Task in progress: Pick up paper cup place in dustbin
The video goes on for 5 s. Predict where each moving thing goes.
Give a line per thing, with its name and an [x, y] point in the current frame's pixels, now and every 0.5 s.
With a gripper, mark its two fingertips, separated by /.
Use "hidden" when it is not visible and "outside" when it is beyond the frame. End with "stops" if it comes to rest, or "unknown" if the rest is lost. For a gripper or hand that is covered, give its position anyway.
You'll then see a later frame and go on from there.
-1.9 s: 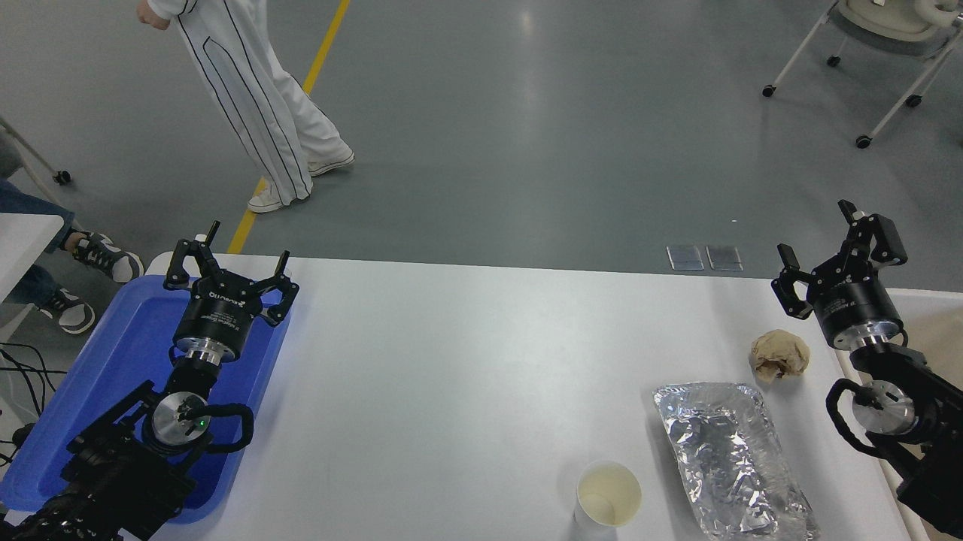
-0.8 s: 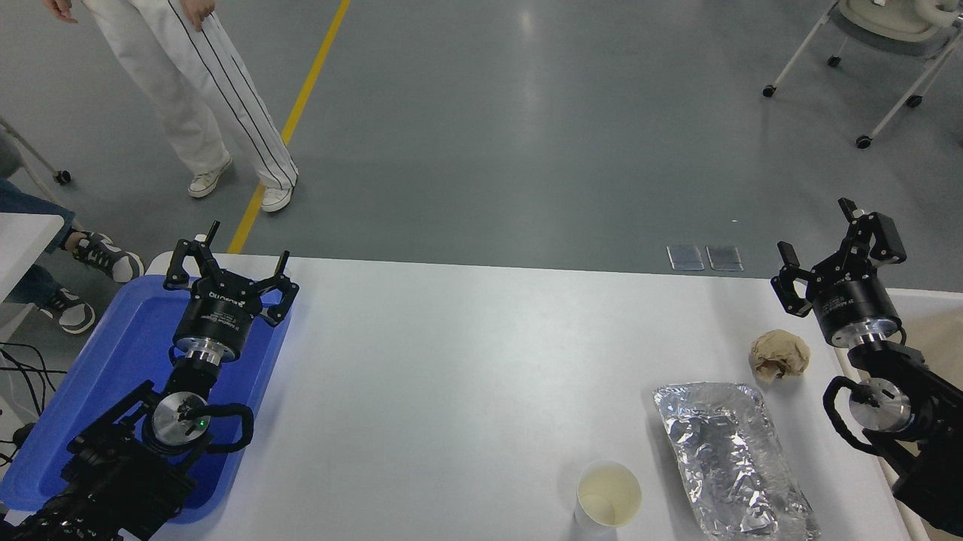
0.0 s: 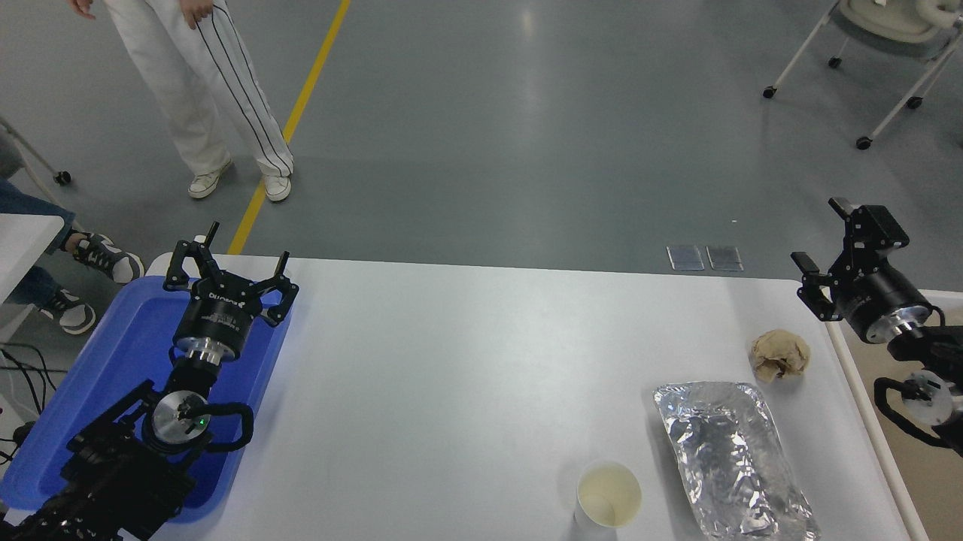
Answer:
robot's right gripper: [832, 200]/[798, 251] [776, 216]/[783, 266] [743, 270]/[779, 315] [707, 293]/[770, 313] [707, 279]/[783, 272] [751, 262]/[835, 249] [817, 274]/[913, 263] [760, 309]/[841, 304] [720, 359]/[797, 360] [687, 413]/[757, 415] [653, 445]/[714, 447]

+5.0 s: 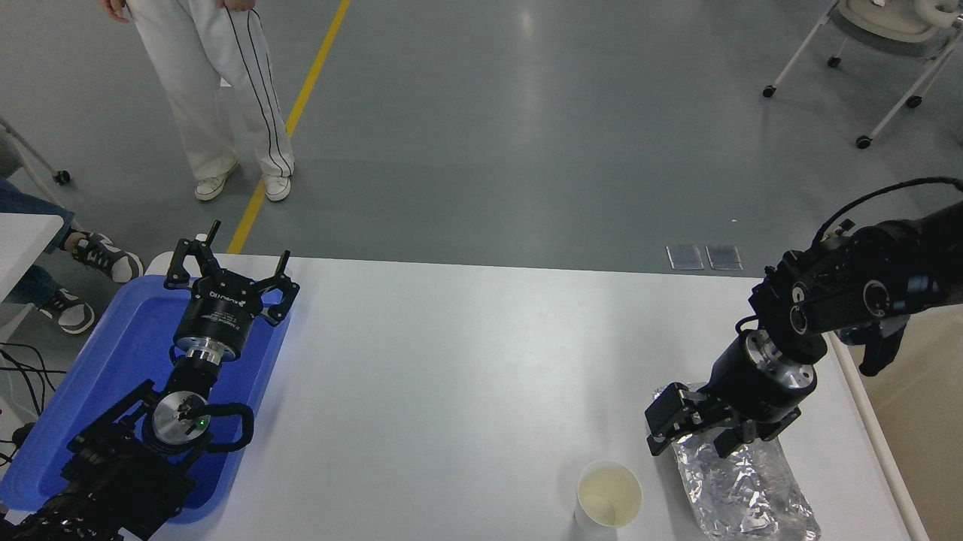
white paper cup: [606, 502] [606, 502] [606, 502] [606, 502] [611, 512] [627, 508] [662, 447] [700, 351] [721, 316] [728, 311] [790, 296]
robot's right gripper: [655, 445]/[715, 446] [624, 466]/[679, 466] [609, 477]/[662, 477] [611, 489]/[640, 489] [634, 517]/[634, 517] [645, 520]/[645, 520] [697, 464]/[697, 464] [734, 350]/[734, 350] [757, 310]/[757, 310] [761, 308]/[761, 308] [816, 297]/[816, 297]

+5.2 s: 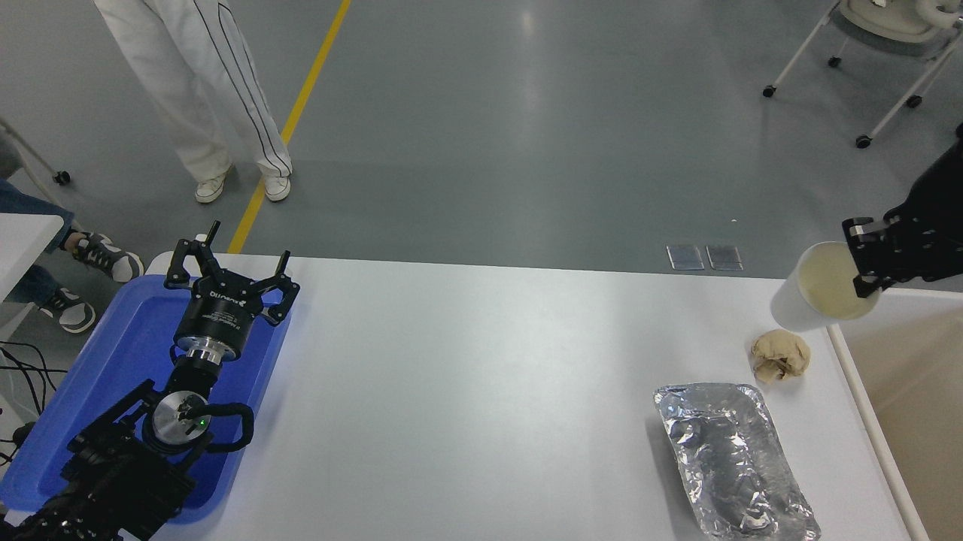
white paper cup: [823, 287] [932, 297] hidden hidden hidden hidden hidden hidden hidden hidden hidden
robot's right gripper: [869, 285]/[869, 285] outside outside outside outside outside outside outside outside outside [945, 406]/outside

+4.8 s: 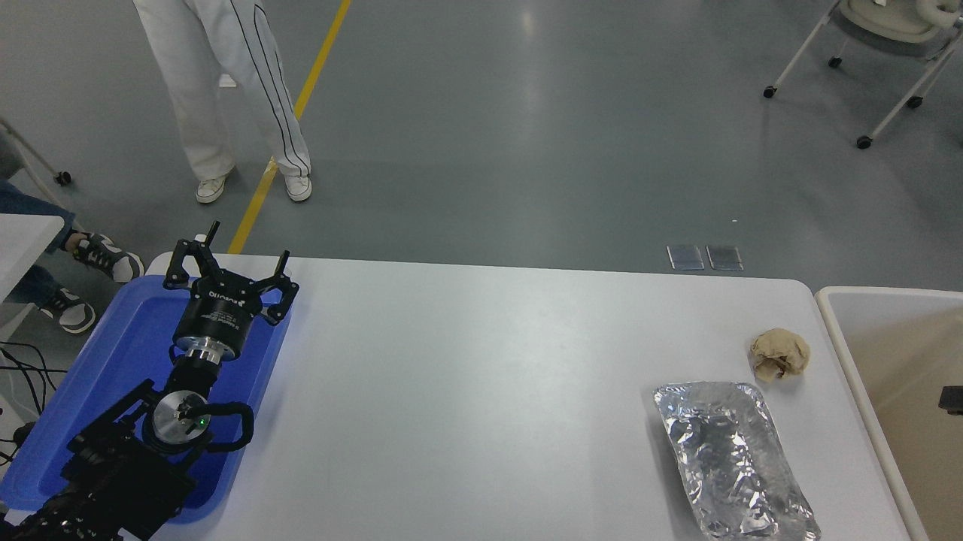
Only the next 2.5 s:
robot's right gripper: [959, 405]/outside [924, 417]/outside [892, 407]/outside [863, 346]/[956, 359] [791, 300]/[878, 296] [746, 287]/[830, 277]

